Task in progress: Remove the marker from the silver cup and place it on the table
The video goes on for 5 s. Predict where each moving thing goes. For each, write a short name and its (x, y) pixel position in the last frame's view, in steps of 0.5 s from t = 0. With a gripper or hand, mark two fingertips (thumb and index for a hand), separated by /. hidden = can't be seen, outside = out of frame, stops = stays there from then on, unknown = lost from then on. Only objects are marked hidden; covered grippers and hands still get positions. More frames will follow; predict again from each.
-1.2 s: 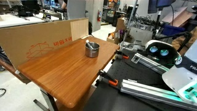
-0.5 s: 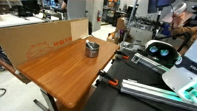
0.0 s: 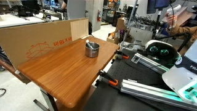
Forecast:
white marker with black cap: (91, 47) (91, 47) (91, 47) (91, 47) (91, 47) (91, 47) (91, 47) (91, 47) (91, 45) (91, 38) (97, 29)
human hand: (171, 14)/(167, 14) (158, 17)/(154, 18) (147, 24)/(143, 25) (140, 27)/(136, 28) (135, 30)/(132, 32) (134, 31)/(130, 33) (135, 31)/(131, 33) (136, 30)/(133, 31) (139, 26)/(135, 28) (141, 19)/(137, 22) (139, 26)/(135, 28)
gripper: (151, 13)/(161, 8) (132, 14)/(129, 13) (121, 20)/(113, 21) (110, 29)/(101, 31) (101, 34)/(91, 37) (97, 39)/(88, 43) (94, 40)/(85, 44) (91, 42)/(88, 43) (90, 42)/(88, 42) (86, 28)/(83, 29) (97, 21)/(94, 22)

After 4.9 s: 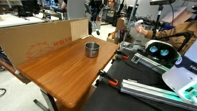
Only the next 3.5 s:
white marker with black cap: (96, 28) (105, 36) (110, 43) (109, 45) (107, 46) (105, 47) (104, 47) (102, 48)
human hand: (139, 25)/(135, 27) (135, 32)/(132, 34) (132, 37)/(129, 39) (130, 38)/(127, 40) (129, 39)/(126, 42) (132, 38)/(129, 40) (136, 35)/(133, 38) (141, 33)/(137, 35)
gripper: (94, 20)/(92, 21) (106, 28)/(104, 28) (109, 37)/(107, 38) (105, 40)/(103, 41) (104, 44)/(102, 45) (104, 42)/(99, 44) (100, 35)/(92, 38) (97, 23)/(89, 24)

